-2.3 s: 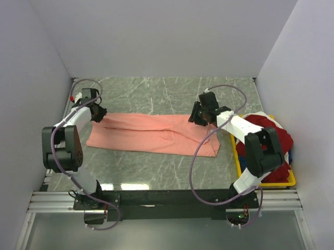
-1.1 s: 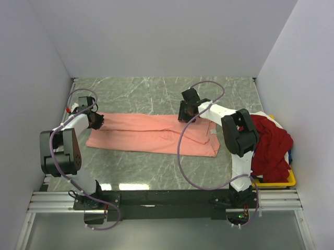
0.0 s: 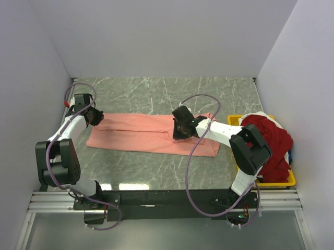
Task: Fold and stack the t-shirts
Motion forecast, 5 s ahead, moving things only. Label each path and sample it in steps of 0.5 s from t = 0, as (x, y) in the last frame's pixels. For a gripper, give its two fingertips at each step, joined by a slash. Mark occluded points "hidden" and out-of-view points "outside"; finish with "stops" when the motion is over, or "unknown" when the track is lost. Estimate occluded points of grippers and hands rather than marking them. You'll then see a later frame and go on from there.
salmon pink t-shirt: (155, 133) (155, 133) (156, 133) (156, 130) (156, 127) (156, 127) (160, 134) (164, 140) (163, 139) stops
robot's left gripper: (102, 118)/(103, 117) (123, 122)/(126, 119) (153, 129)/(156, 127) (164, 134)/(169, 133) (135, 125)/(139, 123) (130, 140)/(131, 139) (145, 147)/(146, 147) (159, 166)/(162, 166) (162, 117)/(168, 115) (157, 97)/(168, 98) (167, 98)/(175, 99)
robot's right gripper: (174, 137)/(175, 137) (172, 139)/(179, 140) (194, 135)/(201, 138) (197, 131)/(203, 134) (196, 107)/(201, 110) (189, 118)/(195, 121) (193, 125)/(198, 127) (197, 117)/(202, 119) (186, 107)/(193, 108) (189, 101)/(198, 104) (198, 109)/(205, 113)

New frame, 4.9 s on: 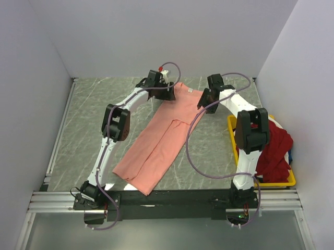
salmon pink t-shirt: (161, 137) (158, 135) (151, 130) (147, 127) (147, 127) (147, 127) (148, 127) (150, 128) (152, 129) (153, 131) (154, 131)
robot's left gripper: (166, 99)/(175, 100) (166, 96)/(166, 96) (128, 94)/(130, 92) (120, 101)/(128, 95) (111, 143)/(117, 137) (117, 162)/(122, 156) (120, 169)/(126, 164) (129, 172)/(134, 168) (133, 182)/(140, 178) (138, 183)/(138, 183) (137, 185)/(137, 185)
robot's right gripper: (198, 109)/(205, 112) (197, 111)/(203, 115) (189, 111)/(196, 114) (178, 133)/(186, 135) (171, 167)/(179, 166) (163, 176)/(172, 175) (167, 175)/(167, 175) (178, 175)/(178, 175) (179, 175)/(179, 175) (182, 176)/(182, 176) (184, 176)/(184, 176)

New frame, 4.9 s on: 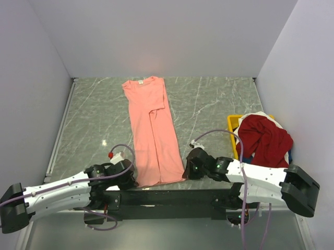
salmon pink t-shirt: (154, 131) (155, 129) (153, 121) (152, 114) stops
robot's left gripper: (137, 184)/(137, 184) (140, 180)/(140, 180) (137, 148)/(137, 148) (136, 124)/(136, 124) (134, 119)/(134, 119) (126, 113)/(134, 107) (137, 126)/(138, 125) (131, 139)/(136, 135) (136, 139)/(140, 136) (136, 143)/(140, 139) (138, 142)/(138, 142)
robot's right gripper: (184, 176)/(184, 176) (184, 171)/(184, 171) (177, 135)/(177, 135) (170, 111)/(170, 111) (167, 106)/(167, 106) (165, 101)/(172, 103) (171, 120)/(178, 121) (175, 132)/(182, 133) (173, 130)/(179, 131) (172, 131)/(178, 132) (174, 133)/(176, 133)

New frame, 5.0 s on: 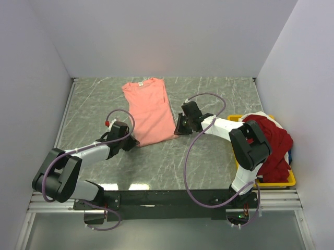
salmon pink t-shirt: (151, 111) (152, 115) (157, 127) (158, 130) (158, 130) (158, 129) (160, 133) stops
robot's left gripper: (138, 142)/(138, 142) (136, 144)/(136, 144) (135, 160)/(138, 158) (137, 146)/(138, 145) (143, 131)/(143, 131) (141, 128)/(141, 128) (142, 140)/(142, 140) (140, 111)/(140, 111) (143, 110)/(143, 110) (141, 108)/(145, 105) (135, 107)/(141, 102)
robot's right gripper: (175, 133)/(176, 133) (181, 137)/(181, 137) (183, 157)/(183, 157) (186, 155)/(190, 155) (172, 122)/(175, 123) (171, 128)/(174, 128) (180, 141)/(182, 141) (175, 113)/(178, 114) (171, 108)/(173, 109) (177, 105)/(180, 106) (181, 103)/(185, 105)

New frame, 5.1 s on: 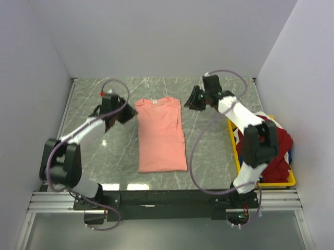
salmon pink t-shirt: (161, 135) (161, 135) (161, 135) (161, 135) (161, 135) (161, 136) (161, 136) (161, 137) (161, 138) (160, 131) (159, 122)
robot's left gripper: (133, 117)/(138, 113) (135, 153)/(140, 150) (133, 166)/(139, 162) (135, 168)/(139, 164) (137, 169)/(139, 167) (140, 171)/(141, 170) (138, 173)/(142, 169) (143, 172)/(143, 172) (140, 171)/(140, 171) (138, 150)/(138, 150) (137, 113)/(137, 113)
robot's right gripper: (184, 106)/(188, 108) (184, 155)/(189, 155) (185, 165)/(190, 167) (183, 166)/(188, 168) (182, 166)/(187, 168) (183, 168)/(185, 169) (186, 169)/(186, 169) (186, 169)/(186, 169) (186, 166)/(186, 166) (185, 146)/(185, 146) (181, 108)/(181, 108)

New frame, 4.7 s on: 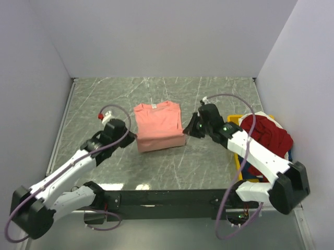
salmon pink t-shirt: (159, 127) (160, 117) (157, 115) (157, 115) (157, 115) (162, 133) (162, 142) stops
robot's left gripper: (135, 136)/(135, 136) (136, 103)/(136, 103) (126, 106)/(134, 98) (135, 105)/(136, 104) (141, 107)/(141, 107) (146, 122)/(146, 121) (144, 118)/(146, 117) (145, 133)/(145, 133) (144, 136)/(145, 135) (136, 135)/(144, 129) (133, 145)/(143, 138)
robot's right gripper: (184, 132)/(184, 132) (179, 97)/(179, 97) (172, 93)/(179, 96) (171, 96)/(176, 97) (164, 110)/(167, 111) (171, 130)/(173, 131) (168, 135)/(171, 136) (167, 124)/(170, 126) (170, 122)/(173, 123) (174, 123)/(178, 124) (178, 138)/(181, 140)

